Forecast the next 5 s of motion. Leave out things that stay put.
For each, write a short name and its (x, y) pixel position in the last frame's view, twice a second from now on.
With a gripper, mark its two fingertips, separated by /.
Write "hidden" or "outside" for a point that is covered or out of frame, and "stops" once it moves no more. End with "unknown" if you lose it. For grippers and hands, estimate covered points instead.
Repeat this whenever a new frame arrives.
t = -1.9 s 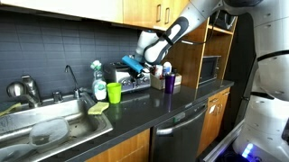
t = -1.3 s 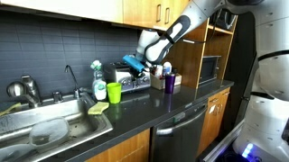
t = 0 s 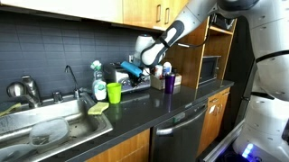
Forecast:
gripper: (134, 86)/(134, 86) (134, 86)/(134, 86) (134, 86)/(134, 86) (134, 87)/(134, 87) (134, 86)/(134, 86) (134, 86)/(134, 86) (135, 86)/(135, 86) (136, 85)/(136, 84) (138, 82)/(138, 82) (141, 78)/(141, 78) (144, 73)/(144, 73)

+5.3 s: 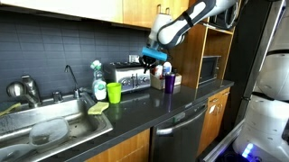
gripper: (145, 73)/(145, 73) (141, 76)/(141, 76) (138, 80)/(138, 80) (139, 79)/(139, 79) stops

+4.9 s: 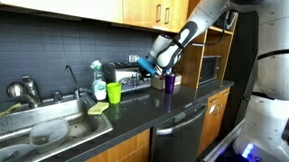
gripper: (141, 79)/(141, 79) (141, 79)/(141, 79) (141, 79)/(141, 79) (144, 81)/(141, 79) (149, 84)/(142, 79) (153, 82)/(143, 76) (156, 81)/(146, 76) (162, 80)/(150, 77) (168, 79)/(155, 78) (177, 76)/(165, 77) (183, 74)/(173, 75)

